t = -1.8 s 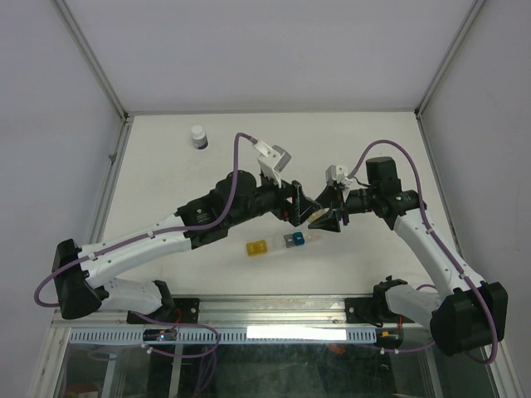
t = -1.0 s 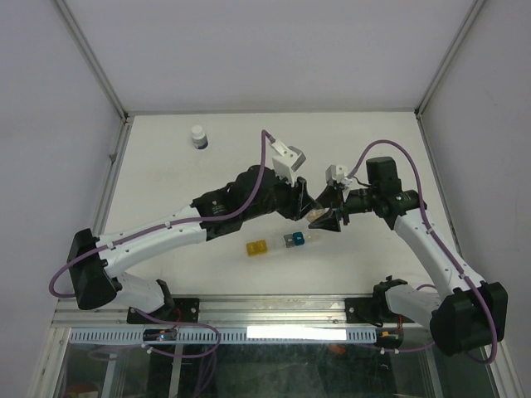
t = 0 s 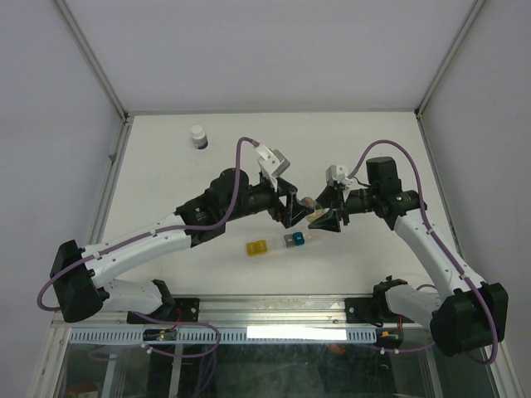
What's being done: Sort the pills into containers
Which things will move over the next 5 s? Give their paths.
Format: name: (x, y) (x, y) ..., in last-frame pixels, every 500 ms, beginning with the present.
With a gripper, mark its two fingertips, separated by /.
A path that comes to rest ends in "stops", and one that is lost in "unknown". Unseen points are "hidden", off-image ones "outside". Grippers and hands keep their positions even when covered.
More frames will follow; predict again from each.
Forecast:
clear pill bottle: (312, 210) (312, 210) (311, 211) (306, 210) (274, 182) (263, 144) stops
robot's left gripper: (297, 189)/(314, 208) (305, 195)/(317, 207) (309, 199)/(314, 206) (304, 196)/(310, 204) (263, 175)/(271, 180) (258, 124)/(266, 127) (262, 123)/(270, 127) (260, 123)/(278, 130) (269, 156)/(286, 176) (267, 215)/(276, 244) (270, 226)/(278, 252)
robot's right gripper: (308, 224)/(308, 209) (308, 224)/(308, 209) (308, 224)/(308, 209) (308, 230)/(308, 201) (310, 226)/(310, 196) (310, 224)/(312, 195) (311, 225)/(312, 196) (311, 224)/(313, 195) (313, 210)/(321, 187) (317, 201)/(326, 180) (316, 203)/(326, 187)

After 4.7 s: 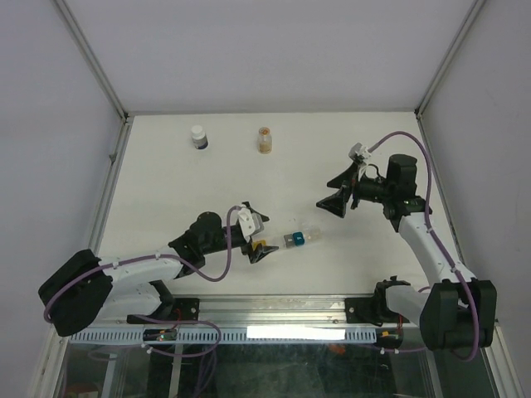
robot's left gripper: (269, 219)/(278, 246) (271, 226)/(279, 251) (272, 235)/(277, 254) (274, 241)/(277, 252) stops
robot's right gripper: (317, 202)/(327, 184) (314, 205)/(324, 191) (312, 201)/(320, 195) (310, 206)/(311, 206) (306, 217)/(307, 217) (308, 225)/(308, 225) (310, 234)/(310, 234) (307, 233)/(307, 233) (306, 230)/(306, 230) (287, 232)/(287, 232) (281, 240)/(281, 240)

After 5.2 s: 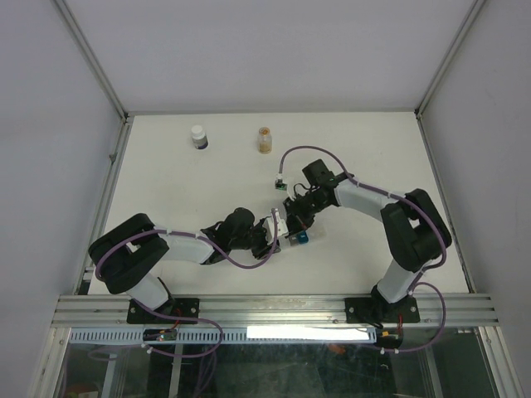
multicolored pill organizer: (287, 240) (288, 240) (289, 240) (288, 240) (288, 239) (293, 207) (304, 166) (304, 157) stops
robot's left gripper: (277, 238)/(280, 249) (277, 238)/(280, 250) (278, 238)/(281, 249) (278, 237)/(281, 248) (278, 237)/(281, 248) (277, 202)/(282, 212) (298, 158)/(303, 167) (295, 148)/(307, 163) (256, 133)/(275, 148) (204, 139)/(226, 137) (194, 124)/(216, 131)
robot's right gripper: (285, 236)/(285, 236) (285, 242)/(285, 242) (283, 240)/(283, 240) (290, 250)/(291, 250) (300, 233)/(301, 227) (325, 205)/(330, 194) (338, 193)/(345, 184) (341, 192)/(348, 183) (341, 192)/(350, 182) (352, 172)/(375, 160) (378, 118)/(411, 107)

